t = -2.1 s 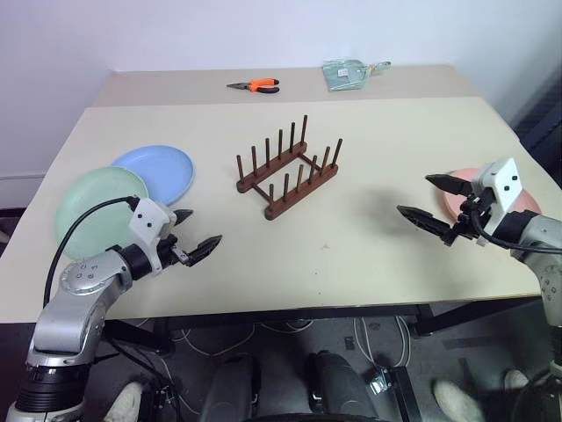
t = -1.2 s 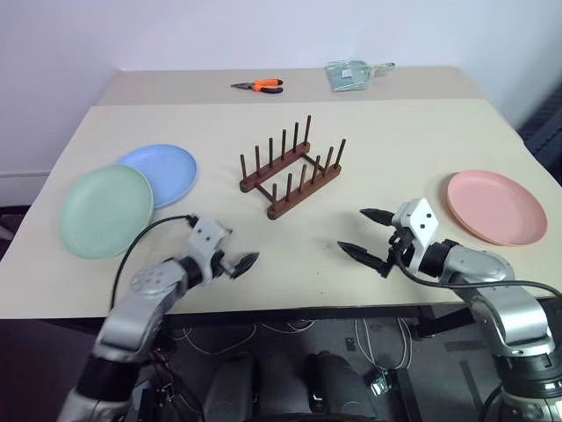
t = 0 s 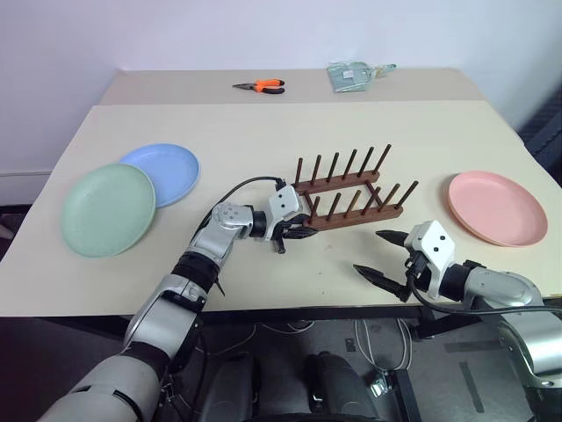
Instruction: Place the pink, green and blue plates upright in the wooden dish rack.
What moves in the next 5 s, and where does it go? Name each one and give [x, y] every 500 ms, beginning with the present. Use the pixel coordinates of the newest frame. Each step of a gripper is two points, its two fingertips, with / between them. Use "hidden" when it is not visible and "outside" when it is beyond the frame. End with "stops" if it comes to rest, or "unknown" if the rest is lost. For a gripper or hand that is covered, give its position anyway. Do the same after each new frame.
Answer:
wooden dish rack: [349, 193] [349, 195] [347, 191] [338, 178] [336, 176] [337, 176] [338, 175] [344, 175] [343, 175] [341, 174] [338, 174]
pink plate: [498, 208] [500, 210] [500, 210] [494, 207] [491, 205] [486, 174] [461, 105] [413, 89] [400, 117] [396, 133] [393, 139]
left gripper: [310, 216]/[319, 231] [313, 229]/[319, 242] [315, 236]/[319, 243] [302, 216]/[307, 221] [285, 216]/[291, 221] [306, 220]/[311, 227] [300, 220]/[304, 228] [301, 220]/[305, 228] [297, 214]/[303, 222] [268, 185]/[280, 195] [119, 176]/[133, 183]
right gripper: [375, 232]/[353, 265] [380, 228]/[367, 247] [381, 220]/[377, 224] [394, 205]/[386, 211] [439, 207]/[424, 215] [455, 185]/[451, 194] [448, 119]/[442, 124] [425, 80]/[418, 84] [421, 88]/[412, 92] [446, 60]/[429, 66] [355, 122]/[342, 149]

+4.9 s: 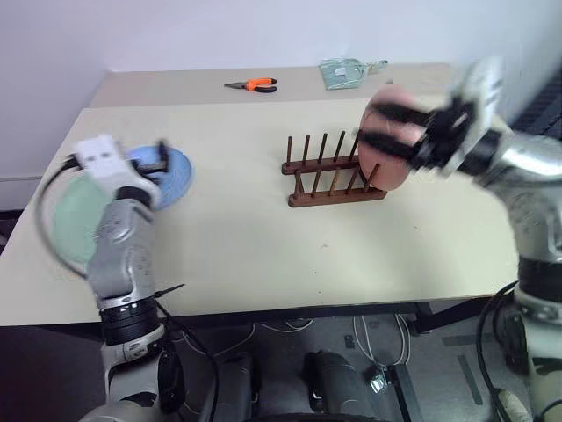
green plate: [100, 215] [117, 206] [153, 189] [234, 139] [276, 127] [300, 92] [364, 86] [354, 116] [352, 141] [352, 142] [359, 143]
blue plate: [147, 179] [158, 174] [157, 174] [153, 175] [151, 175] [146, 177] [140, 179] [143, 178] [143, 178] [144, 177] [152, 174]
left gripper: [123, 158]/[140, 161] [107, 232]/[111, 247] [127, 225]/[133, 233] [189, 161]/[195, 170] [222, 141]/[227, 150] [109, 86]/[119, 86] [252, 188]/[276, 209] [259, 202]/[281, 224] [252, 196]/[279, 217] [134, 189]/[140, 209] [143, 191]/[146, 202]
right gripper: [371, 105]/[356, 134] [309, 174]/[301, 200] [308, 183]/[301, 210] [290, 162]/[287, 202] [283, 173]/[288, 183] [296, 139]/[301, 149] [357, 92]/[364, 91] [349, 110]/[356, 109] [341, 112]/[372, 103] [327, 65]/[364, 20] [282, 165]/[270, 206]

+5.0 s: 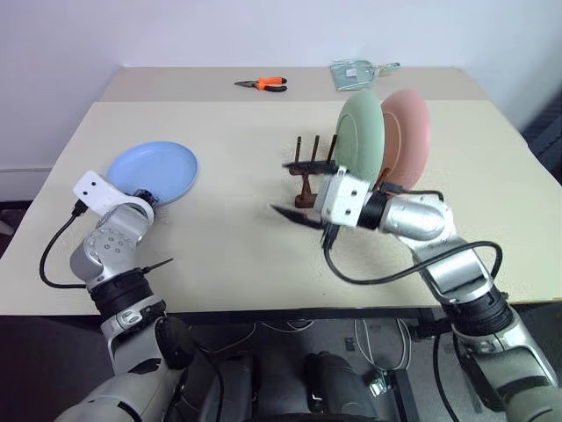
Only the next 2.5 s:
blue plate: [152, 174] [209, 120] [278, 101] [278, 103] [291, 13] [306, 109]
left gripper: [143, 191]/[146, 202] [169, 138]/[173, 146] [226, 115]/[230, 123] [198, 64]/[206, 73] [189, 176]/[216, 181] [235, 188]/[255, 199]
right gripper: [282, 165]/[270, 206] [277, 155]/[271, 204] [274, 137]/[280, 145] [276, 156]/[281, 164] [280, 52]/[294, 47] [298, 104]/[306, 103]

